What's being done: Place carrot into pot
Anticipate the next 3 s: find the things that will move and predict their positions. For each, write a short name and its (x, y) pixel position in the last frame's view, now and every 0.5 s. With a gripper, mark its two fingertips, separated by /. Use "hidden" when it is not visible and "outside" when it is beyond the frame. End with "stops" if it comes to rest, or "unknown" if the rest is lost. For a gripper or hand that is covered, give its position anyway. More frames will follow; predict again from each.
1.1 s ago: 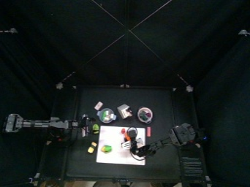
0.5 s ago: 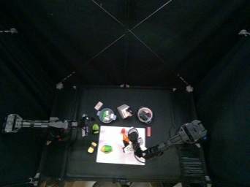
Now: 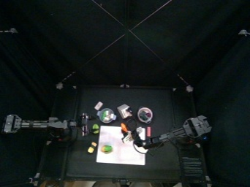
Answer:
orange toy carrot: (125, 128) (128, 120) (134, 113) (147, 111) stops
right gripper: (121, 130)/(127, 127) (125, 122)/(131, 119) (131, 115)/(137, 112) (143, 113)/(149, 110) stops

